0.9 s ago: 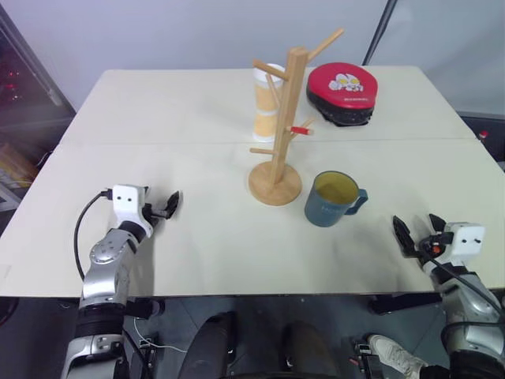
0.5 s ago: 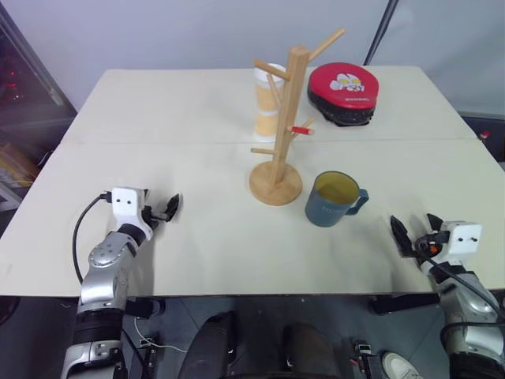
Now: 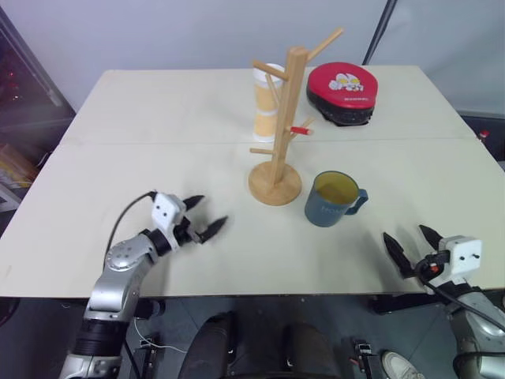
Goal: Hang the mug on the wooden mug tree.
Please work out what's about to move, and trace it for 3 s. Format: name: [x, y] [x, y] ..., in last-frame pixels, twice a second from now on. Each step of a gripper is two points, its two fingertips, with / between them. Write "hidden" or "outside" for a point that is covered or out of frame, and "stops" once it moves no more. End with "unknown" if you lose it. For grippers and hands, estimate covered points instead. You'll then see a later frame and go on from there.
blue mug with yellow interior: [335, 199] [335, 199] [335, 199] [336, 210] [323, 192] [310, 174] [298, 157]
left gripper: [204, 196]/[228, 216] [241, 213]/[256, 246] [242, 211]/[259, 244] [241, 210]/[259, 243] [242, 193]/[261, 227] [243, 176]/[262, 210] [243, 161]/[264, 196]
right gripper: [383, 232]/[419, 225] [357, 212]/[391, 202] [351, 205]/[383, 193] [356, 203]/[361, 200] [341, 178]/[346, 174] [327, 154]/[330, 149] [312, 132]/[316, 126]

